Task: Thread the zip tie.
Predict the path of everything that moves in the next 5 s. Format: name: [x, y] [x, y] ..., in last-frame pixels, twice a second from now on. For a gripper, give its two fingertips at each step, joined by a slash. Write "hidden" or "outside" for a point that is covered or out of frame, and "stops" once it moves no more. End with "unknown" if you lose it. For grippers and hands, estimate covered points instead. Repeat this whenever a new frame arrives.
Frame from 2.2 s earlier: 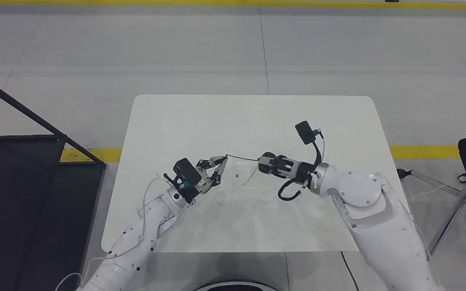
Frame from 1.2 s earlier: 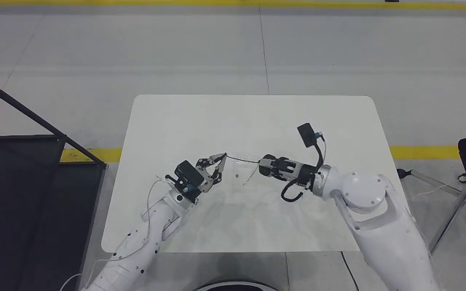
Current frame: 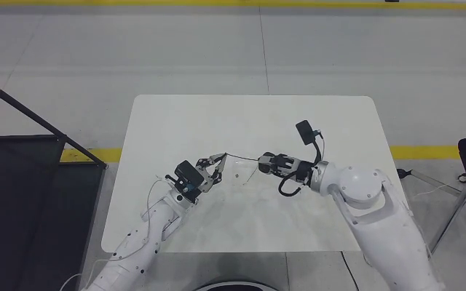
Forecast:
robot's right gripper: [259, 159]/[259, 159] [258, 158]/[258, 158] [257, 156]/[257, 156] [257, 153]/[258, 153] [256, 152]/[256, 152] [255, 154]/[255, 154] [254, 155]/[254, 155] [254, 158]/[254, 158] [253, 157]/[253, 158] [255, 151]/[255, 152] [250, 153]/[250, 153]

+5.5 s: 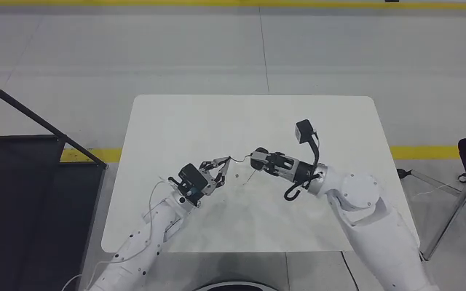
black zip tie: [245, 158] [243, 159] [243, 159] [248, 154] [248, 150] [242, 152] [239, 156] [238, 155] [239, 153] [240, 152] [235, 155]
robot's left gripper: [230, 156]/[230, 156] [226, 154]/[227, 154] [228, 155]/[228, 155] [234, 157]/[234, 157] [235, 157]/[235, 158] [228, 153]/[229, 153] [225, 151]/[226, 151] stops
robot's right gripper: [251, 154]/[251, 154] [247, 158]/[247, 159] [249, 155]/[249, 155] [254, 151]/[254, 151] [255, 147]/[255, 148] [249, 152]/[249, 152] [246, 157]/[246, 157] [246, 156]/[246, 156] [249, 152]/[249, 152] [249, 153]/[249, 153] [245, 147]/[254, 158]

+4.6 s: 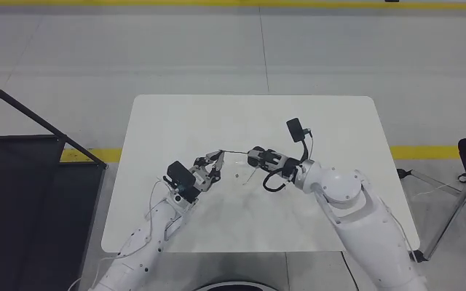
black zip tie: [240, 152] [234, 156] [239, 159] [242, 162] [242, 162] [242, 162] [242, 162] stops
black zip tie: [221, 158] [221, 158] [221, 159] [226, 162] [226, 162] [227, 162] [228, 163] stops
robot's left gripper: [223, 150]/[223, 150] [222, 149]/[222, 150] [225, 150]/[225, 150] [229, 153]/[229, 153] [230, 153]/[230, 153] [230, 153]/[230, 153] [232, 154]/[232, 155] [235, 157]/[235, 158] [232, 156]/[232, 156] [233, 157]/[233, 157] [235, 159]/[236, 159]
robot's right gripper: [249, 152]/[249, 152] [245, 146]/[255, 158] [250, 151]/[256, 158] [244, 158]/[250, 162] [242, 160]/[246, 162] stops

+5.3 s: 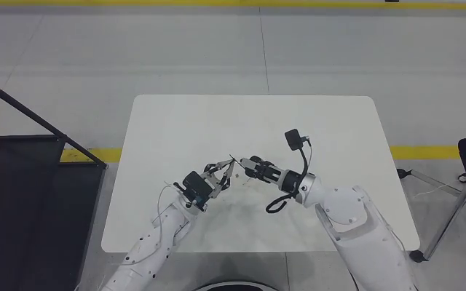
robot's right gripper: [241, 160]/[248, 164] [241, 163]/[246, 165] [242, 165]/[245, 166] [241, 167]/[243, 168] [242, 167]/[242, 167] [242, 167]/[242, 167] [241, 167]/[241, 167] [243, 164]/[243, 165] [244, 164]/[244, 164] [248, 163]/[259, 171] [250, 165]/[262, 172]

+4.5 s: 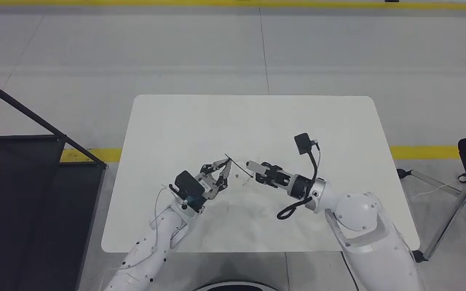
black zip tie: [239, 166] [237, 160] [235, 154] [234, 151] [235, 149] [235, 147] [236, 146] [237, 146] [238, 141] [239, 134] [242, 129]
black zip tie: [227, 165] [230, 162] [232, 160] [235, 159] [237, 160] [240, 161] [241, 162] [242, 162] [244, 159] [246, 154] [250, 150]
robot's left gripper: [230, 157]/[230, 158] [230, 156]/[230, 156] [230, 148]/[230, 148] [228, 144]/[228, 144] [237, 145]/[237, 145] [236, 147]/[236, 148] [237, 146]/[237, 147] [238, 146]/[238, 146] [238, 146]/[238, 147] [237, 145]/[240, 148] [229, 143]/[240, 153]
robot's right gripper: [248, 163]/[259, 171] [250, 165]/[262, 172] [266, 171]/[264, 170] [265, 172]/[264, 168] [254, 176]/[260, 167] [246, 166]/[254, 161] [242, 166]/[249, 163] [243, 165]/[246, 163] [244, 164]/[244, 164] [245, 163]/[245, 163] [253, 155]/[253, 155]

